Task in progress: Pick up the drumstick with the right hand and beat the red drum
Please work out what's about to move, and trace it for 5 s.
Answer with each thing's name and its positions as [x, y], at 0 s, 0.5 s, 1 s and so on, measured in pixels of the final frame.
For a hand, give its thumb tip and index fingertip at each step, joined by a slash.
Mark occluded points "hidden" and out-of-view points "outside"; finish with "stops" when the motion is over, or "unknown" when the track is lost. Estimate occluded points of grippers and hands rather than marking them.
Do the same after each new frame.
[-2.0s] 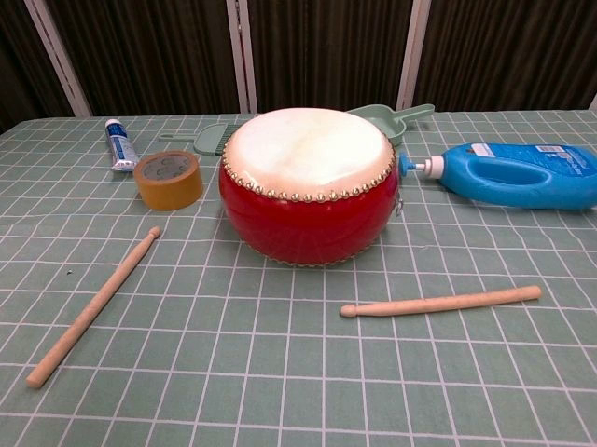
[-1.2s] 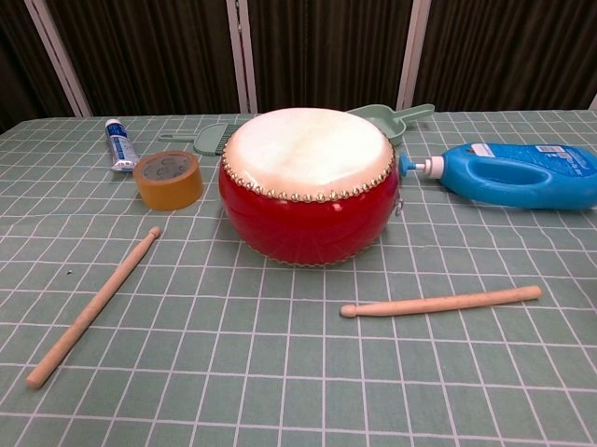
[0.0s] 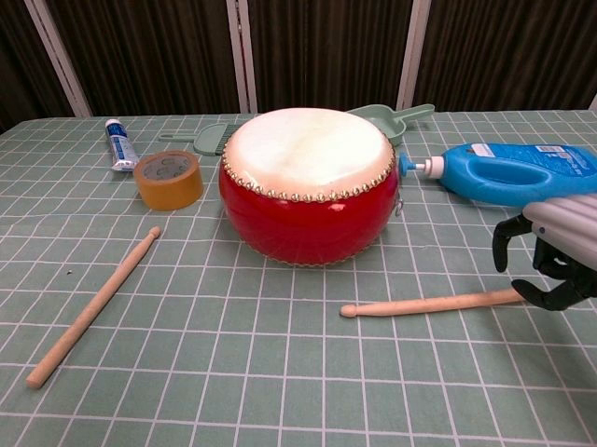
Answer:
wooden drumstick: [441, 303] [441, 303] [441, 303] [441, 304] [442, 306] [446, 286] [471, 215] [496, 113] [472, 73] [436, 139] [427, 167]
right robot hand: [514, 283]/[501, 269] [506, 293]/[494, 279] [494, 300]/[475, 270] [497, 306]/[486, 286] [495, 311]/[489, 295] [503, 293]/[499, 277] [530, 225]/[526, 208] [550, 136]/[551, 117] [521, 100]/[526, 80] [488, 152]/[487, 136] [478, 152]/[473, 137]

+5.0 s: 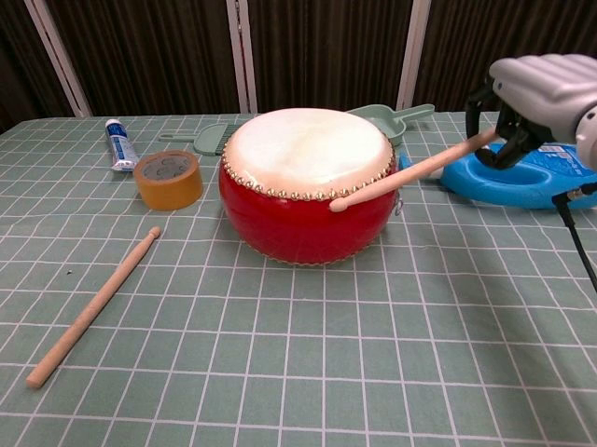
wooden drumstick: [427, 167] [459, 25] [464, 0] [402, 58] [424, 180] [445, 156] [508, 221] [525, 283] [516, 302] [523, 341] [525, 350]
right robot hand: [478, 152]/[473, 137] [506, 60]/[514, 36] [494, 38]/[505, 15] [450, 88]/[456, 67] [471, 184]/[465, 168] [501, 156]/[496, 138] [578, 227]/[571, 208] [595, 294]/[591, 276] [587, 313]/[582, 294] [595, 313]/[571, 271] outside

